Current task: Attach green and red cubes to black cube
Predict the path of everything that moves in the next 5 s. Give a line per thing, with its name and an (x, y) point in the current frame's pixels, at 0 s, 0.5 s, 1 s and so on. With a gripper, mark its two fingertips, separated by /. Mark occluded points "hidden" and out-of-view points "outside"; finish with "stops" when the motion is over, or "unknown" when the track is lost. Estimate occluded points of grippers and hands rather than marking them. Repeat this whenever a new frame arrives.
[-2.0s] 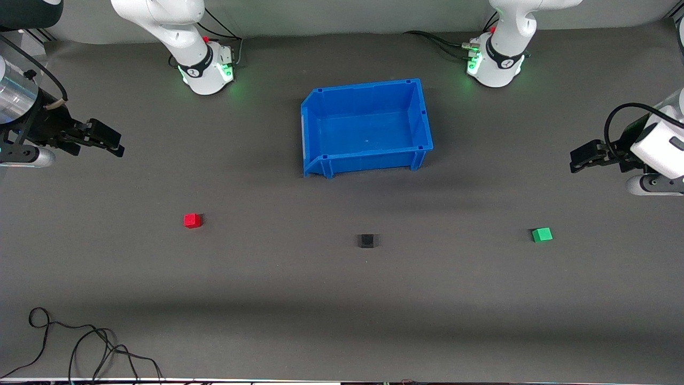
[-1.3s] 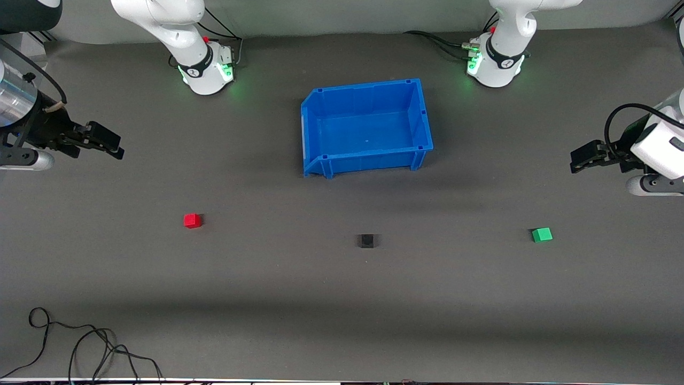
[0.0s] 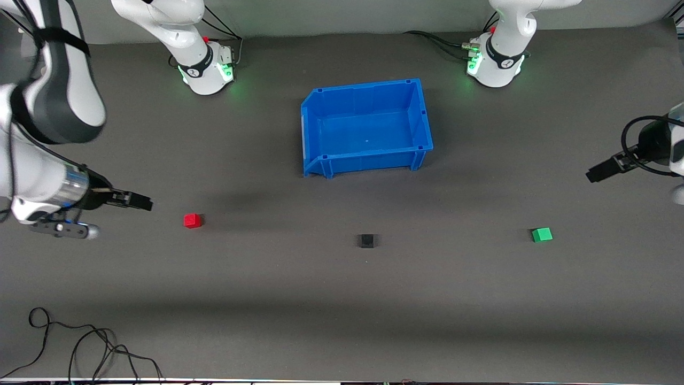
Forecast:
red cube: (192, 220) (192, 220) (192, 220) (192, 220) (192, 220) (192, 219) (196, 219) (223, 225) (268, 232) (313, 240) (337, 244)
green cube: (542, 234) (542, 234) (542, 234) (542, 234) (542, 234) (542, 234) (542, 235) (532, 236) (494, 235) (455, 234) (420, 232)
robot's left gripper: (591, 178)/(629, 160) (620, 191)/(634, 156) (606, 219)/(609, 182) (583, 243)/(580, 210) (570, 247)/(563, 216) (557, 247)/(550, 218) (549, 245)/(544, 225) (552, 243)/(549, 232) (532, 245)/(529, 232) (470, 242)/(469, 230) (417, 238)/(416, 226)
robot's right gripper: (118, 202)/(150, 207) (159, 214)/(187, 218) (174, 227)/(200, 229) (182, 229)/(203, 230) (182, 227)/(203, 228) (185, 226)/(196, 227) (189, 221)/(199, 225) (219, 226)/(227, 235) (266, 235)/(270, 247) (312, 240)/(313, 252) (336, 242)/(336, 254)

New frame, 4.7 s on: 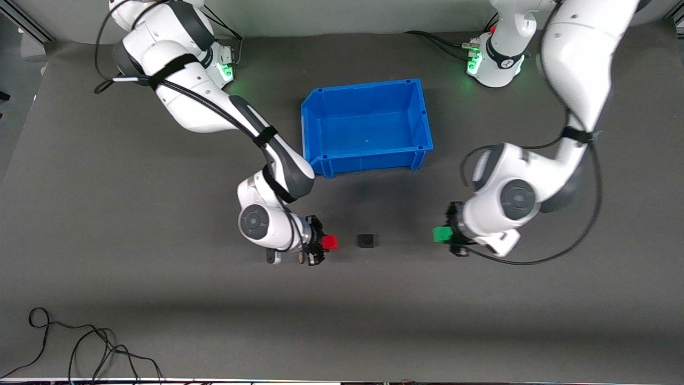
red cube: (329, 243) (341, 245) (347, 245) (351, 244) stops
green cube: (441, 234) (407, 231) (395, 233) (390, 237) (385, 238) (380, 239) stops
robot's left gripper: (449, 242)/(447, 230) (409, 238)/(408, 226) (395, 240)/(394, 229) (395, 248)/(395, 238) (390, 247)/(390, 236) (385, 247)/(385, 237) (385, 253)/(385, 236) (410, 274)/(410, 246) (502, 290)/(505, 256) (594, 239)/(612, 206) (629, 182)/(665, 157)
robot's right gripper: (325, 239)/(326, 251) (338, 243)/(338, 254) (347, 239)/(347, 251) (350, 240)/(350, 251) (351, 240)/(350, 252) (351, 237)/(350, 254) (349, 236)/(348, 264) (319, 239)/(323, 269) (283, 233)/(295, 263) (253, 224)/(276, 247) (177, 199)/(208, 215)

